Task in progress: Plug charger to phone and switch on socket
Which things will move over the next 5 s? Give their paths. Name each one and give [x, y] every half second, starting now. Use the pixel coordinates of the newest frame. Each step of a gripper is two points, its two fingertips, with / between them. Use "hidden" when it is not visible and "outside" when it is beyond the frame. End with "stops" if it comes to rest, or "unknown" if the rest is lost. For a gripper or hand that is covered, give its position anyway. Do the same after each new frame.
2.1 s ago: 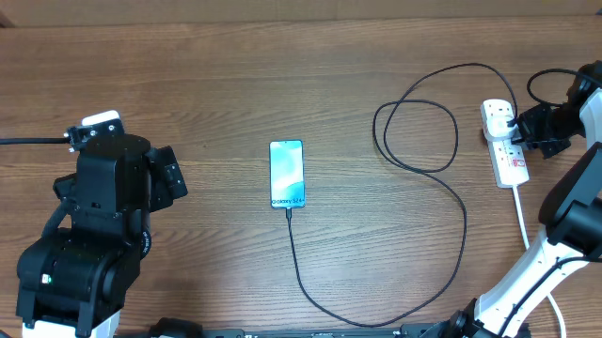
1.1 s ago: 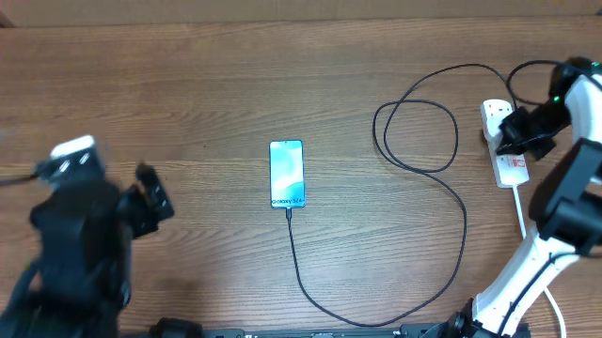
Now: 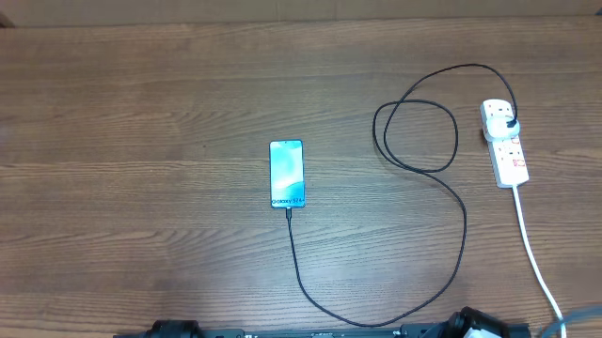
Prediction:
robot's left gripper: outside outside outside outside/[79, 301] [96, 209]/[147, 190] [143, 198]/[190, 188] [148, 204]/[194, 193] stops
robot's right gripper: outside outside outside outside outside outside outside outside outside [521, 326]/outside [453, 194]/[501, 174]

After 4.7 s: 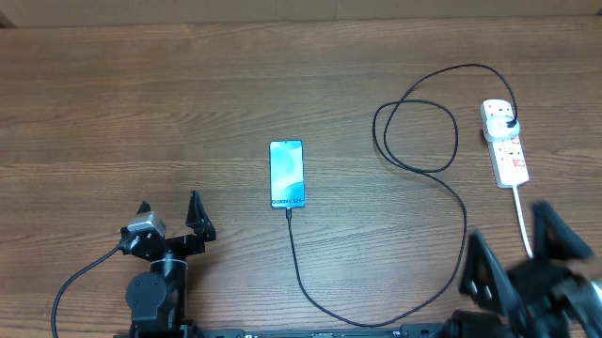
robot's right gripper: [480, 232]/[541, 203] [441, 187]/[483, 175] [448, 183]/[482, 188] [448, 183]/[482, 190] [449, 184]/[487, 190] [444, 186]/[492, 188] [444, 186]/[492, 188] [444, 186]/[492, 188] [444, 186]/[492, 188] [423, 191]/[470, 186] [427, 190]/[473, 186]

